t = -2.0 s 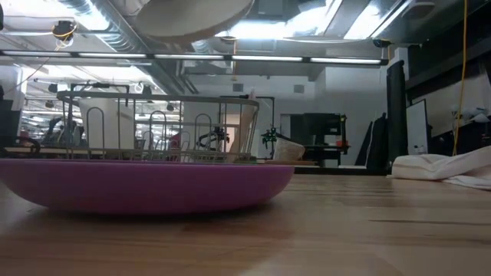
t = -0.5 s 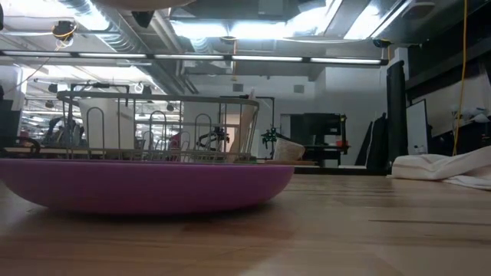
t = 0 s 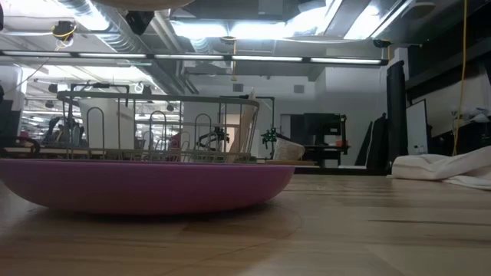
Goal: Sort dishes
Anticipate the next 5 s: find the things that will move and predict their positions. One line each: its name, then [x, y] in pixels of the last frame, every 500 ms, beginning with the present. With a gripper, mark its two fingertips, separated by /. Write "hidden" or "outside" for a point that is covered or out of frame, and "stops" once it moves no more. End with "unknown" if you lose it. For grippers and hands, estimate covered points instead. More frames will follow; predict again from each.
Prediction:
beige plate: [142, 0] [142, 0] [151, 0] [161, 0] [170, 0] [175, 0] [169, 0] [170, 0] [164, 0] [169, 0] [195, 0]
robot's left gripper: [173, 2]/[173, 2] outside [169, 3]/[169, 3] outside outside outside outside outside outside outside outside

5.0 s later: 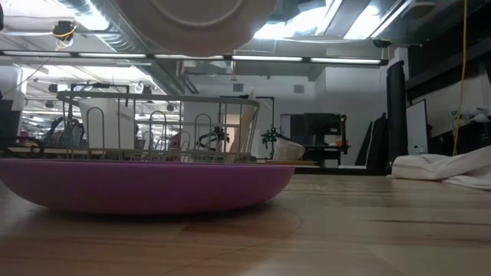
beige plate: [195, 0] [176, 0] [176, 12] [205, 10] [212, 49] [214, 100] [210, 117] [207, 130] stops
robot's left gripper: outside outside outside outside [204, 16]/[204, 16] [222, 62]/[222, 62] [222, 78]/[222, 78] [213, 93]/[214, 92] [210, 95]/[214, 92] [208, 91]/[213, 86] [191, 70]/[196, 66]
robot's right gripper: outside outside outside outside outside [296, 31]/[295, 35] [303, 58]/[301, 60] [296, 66]/[294, 68] [293, 63]/[290, 67] [294, 64]/[292, 67] [296, 65]/[295, 69]

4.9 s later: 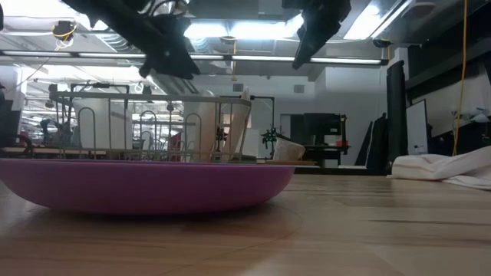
purple plate: [143, 186] [143, 186] [143, 186] [143, 186] [143, 186] [143, 186] [143, 186] [143, 186] [143, 186] [150, 186] [185, 187]
robot's left gripper: [193, 77]/[198, 73] [176, 3]/outside [128, 5]/outside [37, 35]/outside [40, 105]/outside [77, 28]/[15, 28] [163, 27]/[121, 28] [132, 113]/[77, 122] [67, 118]/outside [71, 152]/outside [89, 178]/[39, 192]
robot's right gripper: [296, 65]/[294, 69] [295, 51]/[292, 62] [291, 35]/[285, 51] [282, 49]/[279, 67] [264, 67]/[264, 83] [265, 72]/[264, 87] [266, 72]/[265, 87] [264, 76]/[265, 90] [264, 85]/[265, 98] stops

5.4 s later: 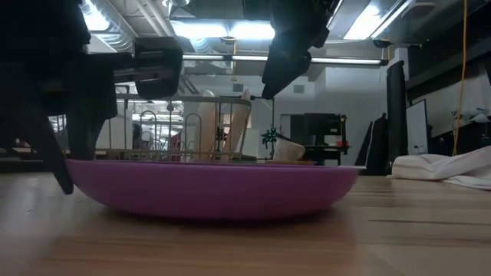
purple plate: [213, 189] [225, 118] [237, 48] [229, 4] [194, 21] [186, 61] [175, 84] [168, 65] [159, 14] [148, 2] [152, 30]
robot's left gripper: [75, 183]/[73, 183] [124, 139]/[124, 139] outside outside outside [198, 23]/[198, 23] [177, 42]/[177, 42] [160, 26]/[160, 26] outside outside outside
robot's right gripper: [264, 85]/[265, 98] [281, 56]/[279, 72] outside outside/[344, 12] [356, 21]/[347, 40] [358, 27]/[347, 47] [356, 36]/[345, 54] [354, 47]/[344, 65] [353, 57]/[343, 75] [353, 58]/[343, 76] [350, 65]/[343, 81]

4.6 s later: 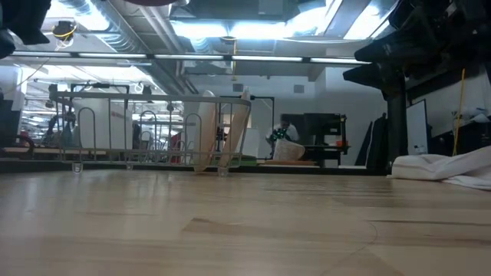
purple plate: [146, 0] [153, 38] [161, 76] [165, 106] [166, 124] [170, 130] stops
robot's left gripper: outside outside [155, 30]/[155, 30] [164, 62]/[164, 62] [166, 87]/[166, 86] [165, 95]/[167, 87] [166, 79]/[168, 66] [150, 53]/[150, 40] [140, 63]/[138, 53] [138, 74]/[137, 69] [135, 86]/[134, 83]
robot's right gripper: [353, 58]/[343, 76] [350, 65]/[343, 81] [350, 65]/[343, 81] [350, 65]/[343, 81] [351, 68]/[344, 83] [351, 69]/[344, 84] [351, 66]/[344, 83] [360, 44]/[353, 62] [377, 22]/[369, 39] [389, 36]/[382, 48] [386, 62]/[382, 78]

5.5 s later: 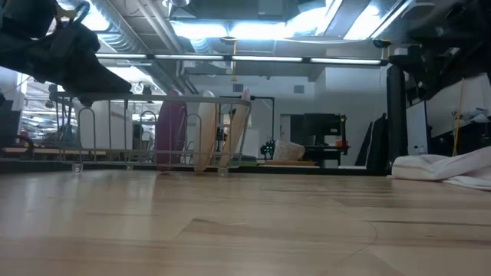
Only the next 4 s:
robot's right gripper: [406, 38]/[390, 61] [410, 42]/[392, 64] [408, 43]/[391, 66] [411, 68]/[395, 89] stops

